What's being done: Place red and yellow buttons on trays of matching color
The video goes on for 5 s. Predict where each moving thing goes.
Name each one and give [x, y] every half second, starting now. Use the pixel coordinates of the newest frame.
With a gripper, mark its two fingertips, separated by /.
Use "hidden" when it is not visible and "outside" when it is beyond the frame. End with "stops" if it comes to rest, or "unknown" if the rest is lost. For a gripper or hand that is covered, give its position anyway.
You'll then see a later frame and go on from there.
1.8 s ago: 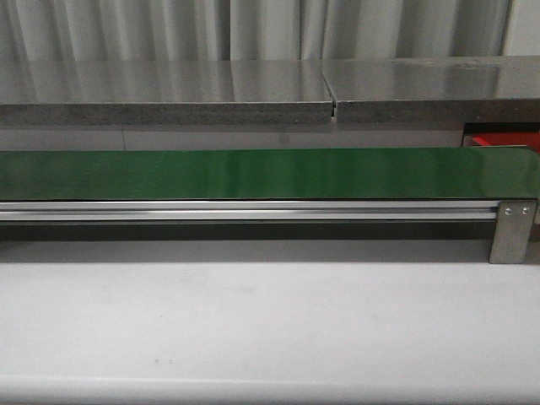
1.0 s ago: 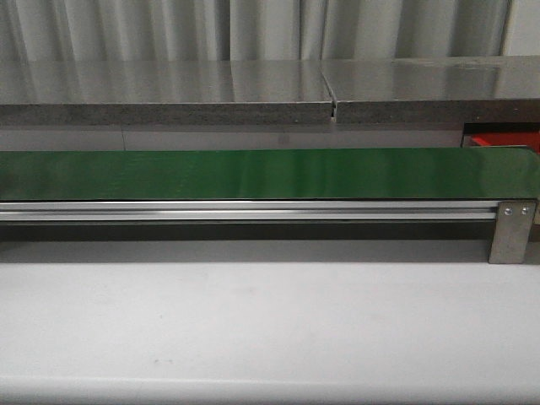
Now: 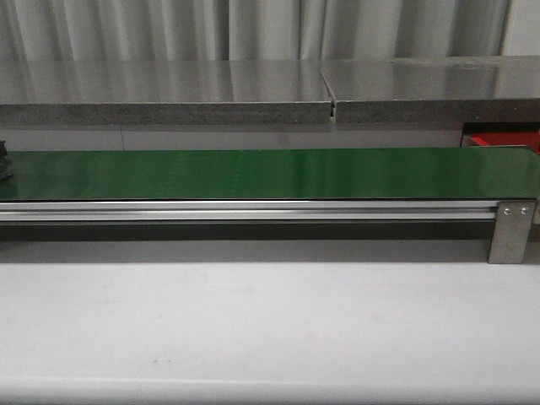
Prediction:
yellow push button: [2, 155] [13, 147] [36, 147] [63, 146] [90, 146] [116, 145] [143, 145] [169, 145] [196, 145] [222, 145] [250, 145]

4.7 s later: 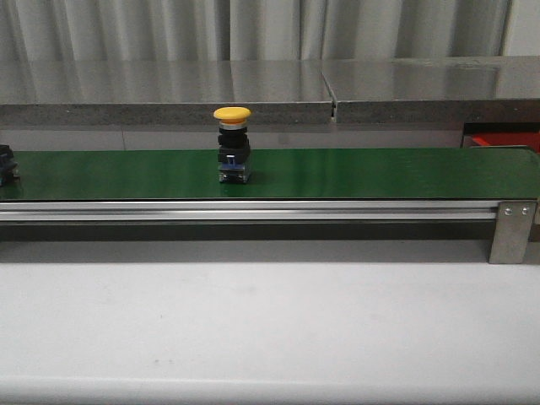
yellow push button: [233, 145] [262, 144] [291, 144] [310, 142] [370, 97] [407, 71] hidden hidden hidden hidden hidden
red push button: [3, 157] [17, 149] [44, 148] [71, 148] [95, 147] [119, 147] [146, 147] [174, 147] [203, 147] [231, 147] [258, 146]
robot's right gripper: outside [350, 5]/[394, 6] [285, 116]/[328, 110] [283, 114]/[308, 110] [302, 67]/[328, 65] [457, 22]/[488, 25] outside outside outside outside outside

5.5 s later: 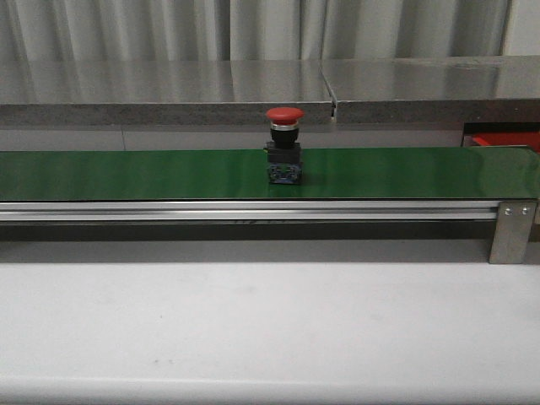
red push button: [284, 146] [311, 146] [338, 145] [364, 146] [440, 73] hidden hidden hidden hidden hidden hidden
robot's right gripper: outside [414, 45]/[448, 49] [370, 101]/[409, 104] [347, 136]/[374, 133] [400, 60]/[422, 58] outside outside outside outside outside outside

